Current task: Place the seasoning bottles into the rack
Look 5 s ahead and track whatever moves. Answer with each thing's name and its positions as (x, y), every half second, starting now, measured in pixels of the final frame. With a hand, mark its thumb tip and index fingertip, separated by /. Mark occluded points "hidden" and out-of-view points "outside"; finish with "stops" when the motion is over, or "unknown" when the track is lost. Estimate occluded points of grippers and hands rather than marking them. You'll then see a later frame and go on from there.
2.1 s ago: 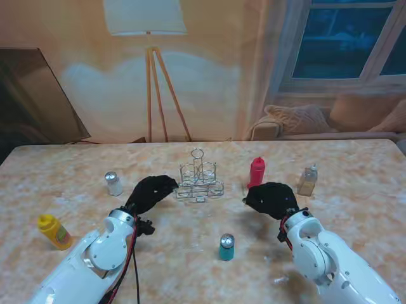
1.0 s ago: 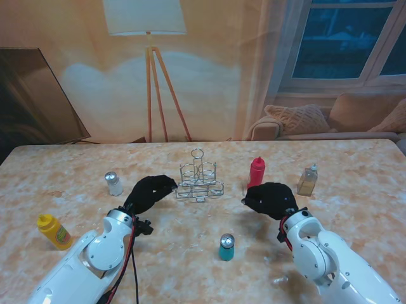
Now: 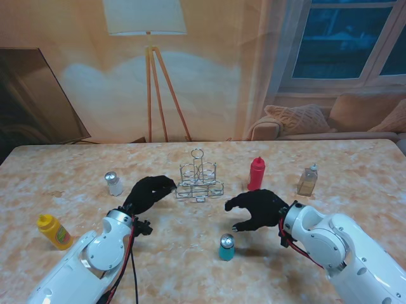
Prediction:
teal shaker with metal cap: (226, 247) (226, 247) (226, 247) (226, 246) (226, 246) (226, 244) (226, 238) (223, 218) (220, 202) (217, 193) (216, 188)
right robot hand: (233, 229)/(226, 208) (229, 240)/(216, 217) (229, 244)/(215, 225) (228, 247)/(215, 232) (228, 249)/(216, 238) (229, 247)/(219, 239) (228, 241)/(219, 233) (225, 222)/(217, 214) (221, 205)/(214, 197) (218, 197)/(212, 189) (216, 192)/(210, 185)

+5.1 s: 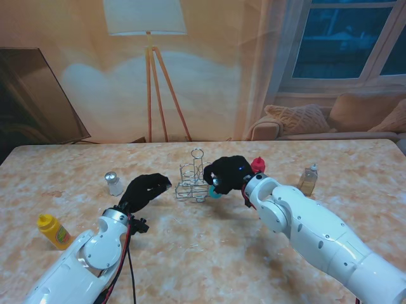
right robot hand: (216, 191)/(210, 184) (216, 189)/(210, 182) (215, 187)/(210, 180) (215, 186)/(209, 179) (214, 186)/(209, 178) (214, 186)/(209, 179) (212, 185)/(208, 178) (210, 183)/(207, 175) (214, 177)/(211, 168) (227, 170)/(222, 159) (243, 170)/(235, 156)

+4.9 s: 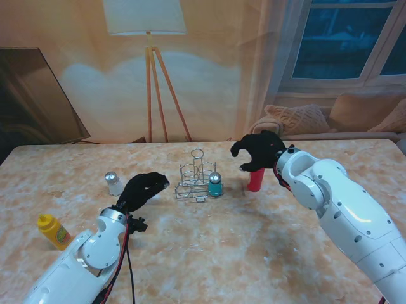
red squeeze bottle: (256, 175) (256, 175) (256, 175) (256, 175) (256, 175) (257, 175) (257, 176) (256, 175) (254, 172) (244, 162) (233, 153)
right robot hand: (241, 168)/(234, 155) (250, 174)/(240, 157) (252, 176)/(243, 159) (255, 177)/(246, 161) (257, 178)/(247, 164) (257, 178)/(248, 166) (257, 178)/(249, 168) (255, 178)/(248, 168) (254, 175)/(246, 166) (245, 164)/(237, 157) (233, 155)/(226, 147)

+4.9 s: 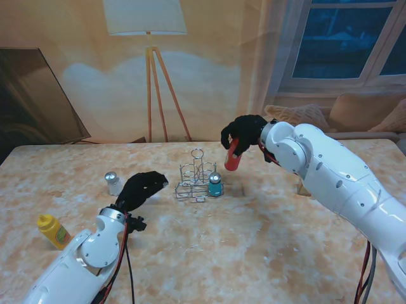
red squeeze bottle: (234, 154) (226, 149) (219, 147) (213, 146) (211, 151) (209, 153) (209, 156) (209, 159) (209, 162) (207, 166) (207, 167)
right robot hand: (235, 156)/(227, 148) (227, 151)/(219, 143) (220, 148)/(212, 141) (214, 148)/(206, 141) (211, 152)/(203, 146) (209, 155)/(201, 149) (208, 158)/(200, 152) (208, 161)/(199, 155) (207, 164)/(199, 158) (207, 167)/(198, 161) (204, 169)/(193, 160)

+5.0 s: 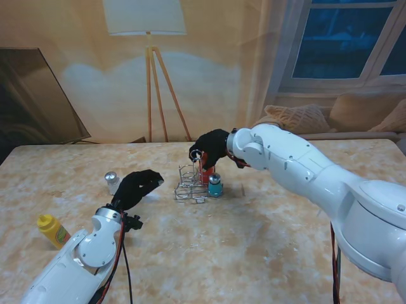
right robot hand: (204, 169)/(193, 160) (206, 161)/(195, 149) (231, 157)/(221, 142) (263, 165)/(254, 150) (284, 177)/(276, 160) (297, 184)/(290, 166) (303, 185)/(298, 167) (307, 187)/(300, 170) (309, 188)/(303, 173) (311, 189)/(304, 175) (313, 190)/(303, 177)

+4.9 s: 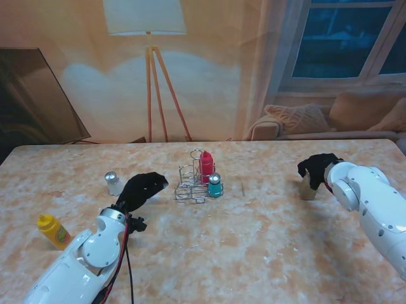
clear bottle of amber liquid: (309, 185) (307, 188) (301, 186) (291, 182) (269, 176) (249, 175) (235, 177) (221, 179) (208, 182) (204, 182) (201, 183)
right robot hand: (313, 189)/(303, 176) (312, 192)/(300, 179) (306, 190)/(294, 177) (296, 186)/(284, 172) (273, 181)/(263, 166) (254, 180)/(243, 164) (240, 182)/(229, 166) (226, 184)/(214, 168) (215, 186)/(202, 171) (211, 186)/(197, 172) (209, 186)/(194, 175)

